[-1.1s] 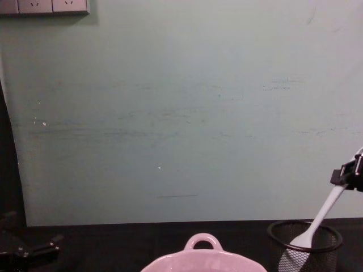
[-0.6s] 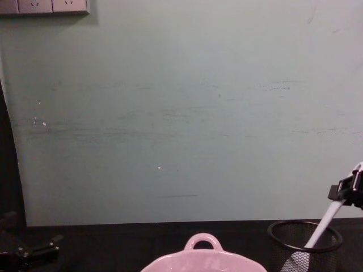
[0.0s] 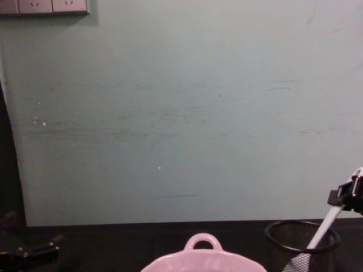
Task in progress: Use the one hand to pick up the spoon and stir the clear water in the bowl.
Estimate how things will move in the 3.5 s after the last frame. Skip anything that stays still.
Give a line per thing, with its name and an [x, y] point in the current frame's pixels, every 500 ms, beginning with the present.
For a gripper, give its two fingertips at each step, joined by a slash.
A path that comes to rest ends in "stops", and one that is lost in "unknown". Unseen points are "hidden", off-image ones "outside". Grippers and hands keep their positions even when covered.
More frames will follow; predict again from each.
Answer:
robot's right gripper: [334, 197]/[340, 200] [327, 194]/[343, 202] [317, 189]/[352, 206] [322, 195]/outside outside outside outside outside

